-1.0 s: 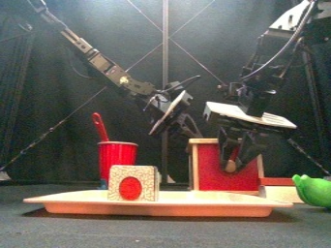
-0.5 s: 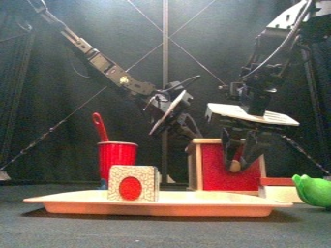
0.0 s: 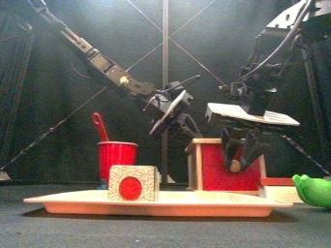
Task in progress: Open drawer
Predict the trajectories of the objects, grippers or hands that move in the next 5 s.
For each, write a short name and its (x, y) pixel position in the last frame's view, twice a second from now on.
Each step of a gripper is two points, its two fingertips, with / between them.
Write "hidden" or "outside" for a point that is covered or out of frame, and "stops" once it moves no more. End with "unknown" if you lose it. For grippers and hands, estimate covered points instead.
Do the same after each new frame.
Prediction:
red wooden drawer with knob: (229, 167) (230, 167) (231, 167) (232, 166) (234, 166) (238, 166) (241, 166) (242, 166) (244, 166) (249, 166) (249, 165)
robot's right gripper: (223, 161)/(243, 164) (227, 162)/(247, 165) (229, 161)/(250, 166) (230, 161)/(251, 166) (232, 160)/(254, 166) (241, 160)/(263, 166) (245, 160)/(269, 166) (245, 159)/(269, 165) (246, 157)/(270, 164) (251, 156)/(275, 163) (245, 153)/(267, 160)

